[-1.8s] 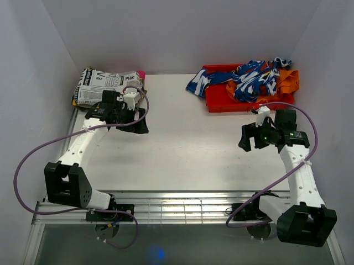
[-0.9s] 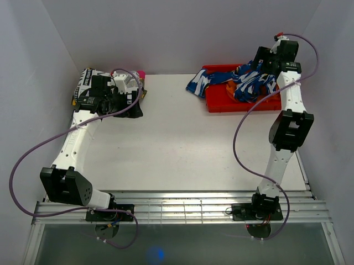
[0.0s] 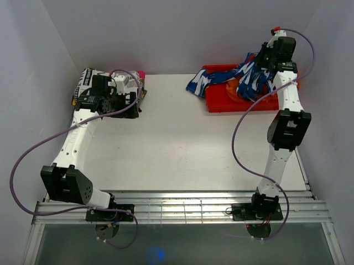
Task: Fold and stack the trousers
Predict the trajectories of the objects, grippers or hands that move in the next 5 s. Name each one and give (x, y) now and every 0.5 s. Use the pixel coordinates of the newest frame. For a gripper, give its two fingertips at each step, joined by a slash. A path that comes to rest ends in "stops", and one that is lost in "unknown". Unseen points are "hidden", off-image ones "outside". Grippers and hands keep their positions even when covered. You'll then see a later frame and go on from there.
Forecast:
blue patterned trousers: (246, 77) (245, 57) (219, 113) (209, 134) (208, 135) (208, 135) (208, 135) (208, 135) (208, 135) (206, 134) (194, 142)
robot's left gripper: (121, 114)/(138, 115) (108, 106)/(126, 105) (100, 96)/(118, 94) (100, 96)/(118, 95) (106, 105)/(123, 104) (109, 107)/(126, 107) (108, 109)/(125, 110) (107, 112)/(124, 112) (108, 112)/(124, 112) (108, 112)/(124, 112) (105, 112)/(121, 111)
robot's right gripper: (255, 59)/(255, 59) (264, 12)/(264, 12) (228, 42)/(228, 42) (181, 120)/(181, 120) (178, 142)/(183, 129) (253, 79)/(268, 79) (254, 85)/(268, 89) (257, 88)/(263, 90) (248, 87)/(259, 90) (258, 92)/(258, 92) (239, 62)/(239, 62)

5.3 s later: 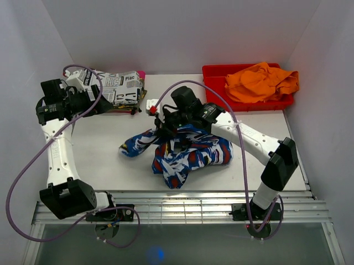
blue patterned trousers: (183, 150) (180, 152) (179, 151) (181, 149) (200, 141) (210, 142) (215, 147) (220, 151) (202, 159) (184, 156) (184, 156)
robot's left gripper: (99, 108)/(113, 106) (109, 126)/(122, 128) (125, 147)/(136, 153) (124, 151)/(125, 151) (122, 119)/(122, 119) (168, 80)/(168, 80) (179, 95)/(179, 95) (160, 133)/(160, 133) (114, 144)/(114, 144) (97, 129)/(101, 130) (125, 138)/(131, 148)
robot's right gripper: (155, 133)/(155, 133) (167, 124)/(172, 107) (224, 153)/(230, 141) (229, 146)/(229, 146) (261, 133)/(261, 133) (262, 133)/(262, 133) (266, 133)/(266, 133) (261, 124)/(261, 124) (238, 130)/(238, 130) (221, 119)/(225, 105) (258, 163)/(263, 147)

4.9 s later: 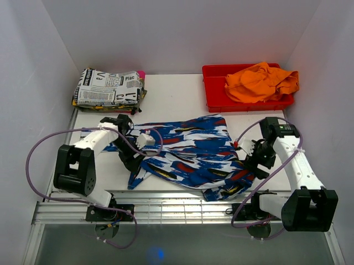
blue patterned trousers: (184, 156) (184, 156) (183, 144) (178, 140) (171, 144) (164, 147) (169, 142) (166, 138) (164, 143) stops
robot's left gripper: (131, 164)/(136, 173) (131, 166)/(133, 167) (122, 142)/(122, 142) (98, 147)/(98, 147) (90, 158)/(90, 158) (89, 156)/(89, 156) (92, 154)/(92, 154) (90, 155)/(90, 155) (86, 158)/(86, 158) (81, 140)/(90, 145) (133, 128)/(138, 138)
robot's right gripper: (259, 178)/(264, 162) (250, 180)/(254, 167) (257, 146)/(257, 145) (235, 157)/(235, 153) (240, 181)/(240, 162) (225, 183)/(229, 174) (241, 141)/(241, 141) (238, 167)/(238, 167) (236, 165)/(235, 146) (240, 129)/(251, 118) (224, 134)/(235, 132)

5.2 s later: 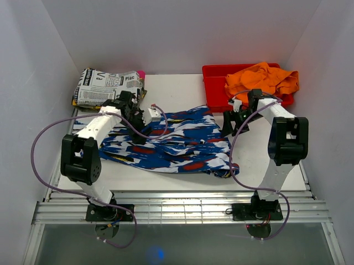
blue patterned trousers: (164, 144) (163, 147) (162, 150) (160, 153) (163, 152) (170, 150) (175, 149) stops
robot's left gripper: (141, 133)/(145, 143) (137, 139)/(140, 147) (148, 145)/(148, 145) (132, 156)/(132, 156) (122, 159)/(122, 159) (122, 158)/(122, 158) (126, 153)/(126, 153) (125, 153)/(125, 153) (124, 153)/(125, 154) (127, 127)/(131, 133) (165, 132)/(167, 140)
robot's right gripper: (221, 136)/(231, 136) (215, 141)/(220, 142) (231, 125)/(231, 125) (194, 157)/(198, 153) (225, 119)/(235, 115) (223, 145)/(224, 145) (257, 156)/(264, 152) (257, 133)/(266, 131) (246, 132)/(251, 134) (253, 116)/(253, 116) (251, 125)/(260, 123)

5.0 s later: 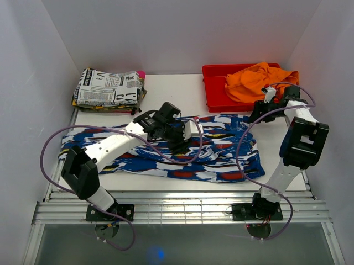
blue patterned trousers: (175, 149) (175, 148) (174, 147) (174, 147) (174, 147) (174, 147) (176, 150) (180, 156) (180, 157) (180, 157) (183, 155)
robot's left gripper: (185, 144)/(186, 152) (188, 150)/(189, 156) (183, 165)/(183, 166) (185, 163)/(186, 167) (186, 144)/(189, 149) (191, 134)/(194, 139) (184, 131)/(187, 134) (182, 135)/(182, 135) (180, 134)/(183, 137) (146, 134)/(155, 140) (137, 146)/(147, 150)
robot's right gripper: (248, 121)/(257, 120) (249, 120)/(249, 120) (258, 99)/(260, 98) (263, 120)/(274, 116) (251, 165)/(260, 163) (259, 164)/(271, 162) (257, 169)/(258, 169) (280, 160)/(280, 160) (279, 174)/(292, 167) (255, 141)/(262, 140) (250, 151)/(257, 151)

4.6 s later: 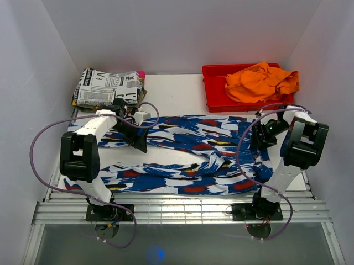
blue patterned trousers: (180, 157) (184, 154) (187, 153) (189, 152) (189, 152) (189, 153) (186, 154) stops
robot's left gripper: (137, 147)/(147, 151) (130, 144)/(139, 147) (108, 146)/(119, 148) (93, 149)/(103, 152) (79, 166)/(90, 169) (95, 166)/(101, 170) (86, 161)/(86, 161) (77, 162)/(79, 162) (81, 144)/(91, 147) (100, 155)/(109, 157) (97, 142)/(105, 145)
robot's right gripper: (250, 149)/(258, 149) (261, 138)/(261, 138) (269, 144)/(269, 144) (272, 145)/(288, 143) (263, 160)/(276, 156) (262, 180)/(275, 175) (266, 182)/(279, 175) (265, 182)/(278, 176) (249, 140)/(254, 135) (234, 152)/(237, 151) (234, 158)/(238, 155)

